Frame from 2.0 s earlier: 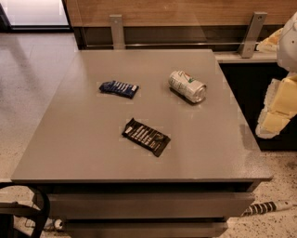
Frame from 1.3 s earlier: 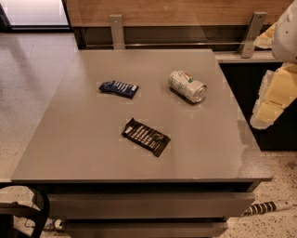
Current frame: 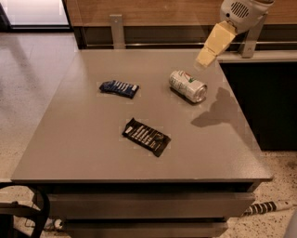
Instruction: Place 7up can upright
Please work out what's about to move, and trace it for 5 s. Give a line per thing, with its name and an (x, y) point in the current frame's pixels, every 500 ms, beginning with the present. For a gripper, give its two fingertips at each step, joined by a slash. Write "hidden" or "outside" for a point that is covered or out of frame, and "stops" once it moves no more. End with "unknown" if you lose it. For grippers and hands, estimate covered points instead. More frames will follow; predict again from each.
silver 7up can: (187, 86) (187, 86) (187, 86) (187, 86) (187, 86) (187, 86) (187, 86) (185, 86) (184, 86) (184, 86) (191, 81)
robot gripper with yellow fingers: (199, 67)/(228, 31) (187, 70)/(220, 44) (178, 75)/(214, 54) (174, 79)/(211, 59) (170, 84)/(208, 65) (168, 90)/(205, 71) (169, 96)/(198, 78) (172, 94)/(192, 79) (173, 93)/(190, 80) (172, 93)/(189, 79) (179, 88)/(194, 75)

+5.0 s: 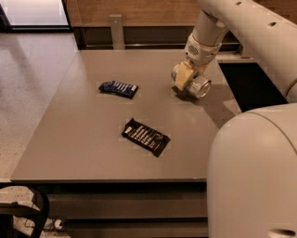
silver 7up can: (191, 81) (205, 70) (216, 59) (217, 54) (210, 58) (202, 63) (194, 67) (191, 72) (188, 76) (188, 81) (190, 83)
robot gripper with yellow fingers: (179, 88)/(194, 75) (192, 77)/(205, 64) (202, 66)/(213, 53) (204, 63)/(211, 48) (198, 67)/(204, 50) (191, 71)/(197, 54) (183, 74)/(189, 57) (179, 78)/(186, 62) (178, 81)/(184, 67) (178, 85)/(184, 72) (180, 87)/(186, 74)

